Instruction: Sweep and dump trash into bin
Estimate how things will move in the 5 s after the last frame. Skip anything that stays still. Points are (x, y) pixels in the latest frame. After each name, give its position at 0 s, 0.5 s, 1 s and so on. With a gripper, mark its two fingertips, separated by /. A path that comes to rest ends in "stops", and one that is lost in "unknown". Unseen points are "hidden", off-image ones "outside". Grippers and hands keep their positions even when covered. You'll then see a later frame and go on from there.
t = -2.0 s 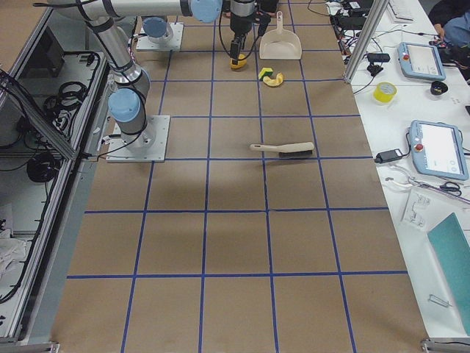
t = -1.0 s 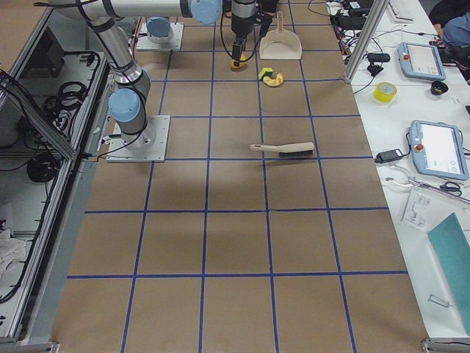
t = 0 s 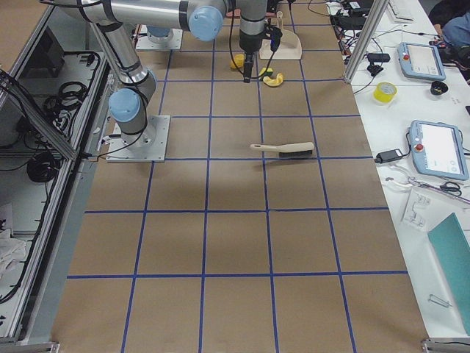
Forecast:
beige hand brush: (288, 149) (288, 149) (288, 149) (288, 149) (288, 149) (288, 148) (290, 147) (291, 145) (285, 124) (279, 102) (273, 88)
robot's left gripper: (290, 12)/(276, 15) (287, 16)/(273, 19) (285, 19)/(272, 21) (283, 21)/(274, 23) (282, 20)/(277, 22) (282, 20)/(276, 21) (281, 18)/(276, 19) (283, 15)/(277, 16) (280, 16)/(274, 17) (279, 20)/(273, 21) (277, 23)/(272, 23)
robot's right gripper: (249, 66)/(247, 82) (262, 100)/(266, 117) (264, 128)/(270, 145) (262, 140)/(267, 157) (262, 143)/(267, 159) (262, 147)/(265, 158) (262, 150)/(264, 155) (265, 144)/(266, 149) (268, 121)/(268, 125) (260, 94)/(259, 98) (247, 78)/(246, 81)

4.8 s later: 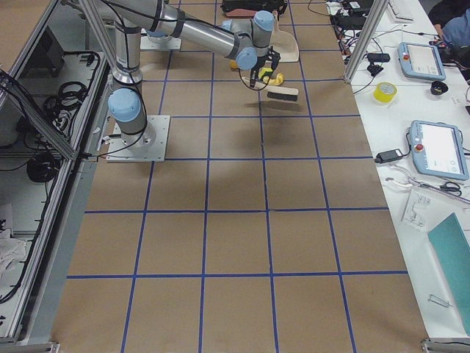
beige hand brush: (275, 90) (271, 84) (267, 78) (263, 72) (265, 63) (268, 56) (268, 51) (267, 47) (256, 51) (245, 56) (237, 58)
yellow-green sponge: (265, 73) (266, 71) (268, 69) (269, 68) (272, 59) (274, 51) (276, 47) stops
curved yellow croissant: (273, 81) (274, 79) (276, 76) (277, 74) (279, 64) (282, 55) (283, 54) (285, 54) (283, 54) stops
robot's right gripper: (253, 84)/(252, 87) (242, 72)/(241, 76) (237, 68)/(236, 71) (240, 62)/(239, 65) (245, 55)/(244, 58) (249, 45)/(247, 48) (250, 36)/(249, 40) (247, 35)/(245, 39) (240, 38)/(238, 40) (224, 43)/(222, 45) (215, 50)/(214, 53)

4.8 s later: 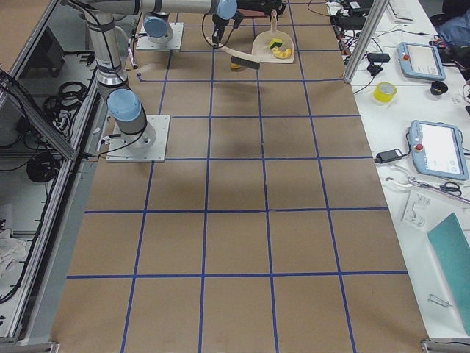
beige hand brush: (239, 58) (235, 59) (231, 60) (227, 60) (225, 60) (224, 60) (224, 58) (225, 55) (233, 53) (239, 51) (242, 51)
beige dustpan: (273, 45) (272, 45) (270, 45) (269, 46) (269, 46) (269, 46) (268, 46) (268, 46) (260, 46) (258, 44) (261, 41)
yellow-green sponge: (275, 43) (274, 44) (273, 44) (272, 44) (272, 44) (272, 45) (271, 45) (271, 45) (266, 45) (265, 43) (267, 41)
curved yellow croissant: (281, 54) (280, 54) (278, 54) (277, 54) (277, 54) (278, 54) (277, 54) (276, 54) (269, 54) (267, 52) (269, 50)
orange-yellow oval lump: (238, 62) (238, 61) (238, 61) (239, 60) (239, 60) (240, 60) (241, 60) (242, 59) (250, 49) (254, 43) (256, 40)
robot's left gripper: (277, 22)/(272, 22) (276, 23)/(270, 23) (274, 24)/(269, 24) (274, 24)/(269, 24) (274, 24)/(269, 24) (274, 24)/(269, 24) (274, 24)/(269, 24) (274, 24)/(269, 24) (266, 27)/(261, 27) stops
robot's right gripper: (217, 47)/(216, 50) (212, 51)/(210, 54) (208, 51)/(206, 54) (205, 51)/(203, 54) (205, 51)/(203, 54) (204, 49)/(202, 52) (202, 47)/(200, 50) (208, 43)/(205, 45) (216, 42)/(213, 45) (224, 40)/(221, 42) (220, 35)/(217, 38)

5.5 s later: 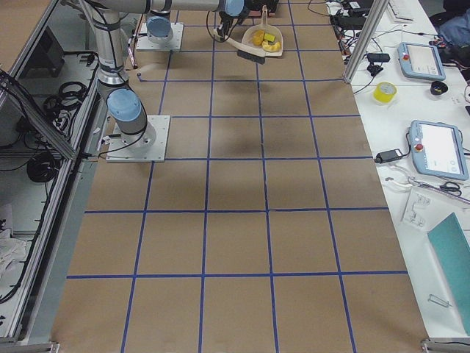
beige hand brush: (245, 51) (273, 69) (292, 100) (295, 120) (294, 136) (293, 148) stops
beige dustpan: (263, 38) (266, 22) (265, 7) hidden hidden hidden hidden hidden hidden hidden hidden
yellow-green sponge: (269, 38) (273, 23) (272, 5) hidden hidden hidden hidden hidden hidden hidden hidden
curved yellow croissant: (271, 47) (274, 30) (274, 10) hidden hidden hidden hidden hidden hidden hidden hidden
orange-yellow oval lump: (258, 37) hidden (258, 2) hidden hidden hidden hidden hidden hidden hidden hidden
robot's left gripper: (268, 17)/(263, 17) (269, 2)/(263, 3) outside outside outside outside outside outside outside outside outside
robot's right gripper: (225, 39)/(222, 42) (249, 59)/(247, 62) (267, 91)/(266, 95) (268, 131)/(268, 136) (267, 144)/(267, 149) (267, 141)/(267, 146) (266, 141)/(266, 145) (265, 142)/(266, 146) (266, 140)/(266, 148) (267, 128)/(267, 145) (266, 101)/(262, 118)

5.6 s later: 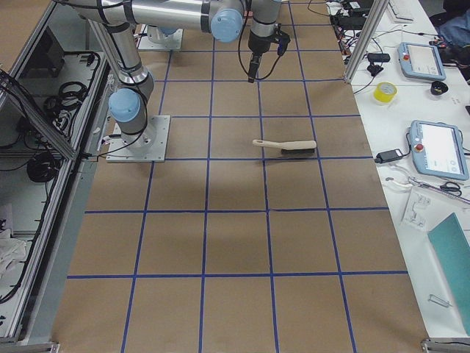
beige dustpan: hidden (286, 8) (285, 13) (283, 21) (281, 29) (281, 34) (282, 36) (282, 38) (281, 40) stops
robot's left gripper: outside outside outside (280, 5)/(274, 6) (280, 13)/(274, 14) (280, 16)/(274, 16) (281, 17)/(275, 18) (281, 20)/(276, 20) (281, 20)/(276, 21) (281, 21)/(271, 22) (284, 10)/(272, 12)

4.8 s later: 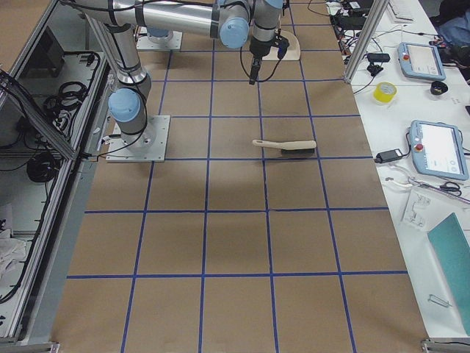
robot's left gripper: (283, 17)/(272, 19) outside/(273, 0) outside outside outside outside outside outside outside outside outside

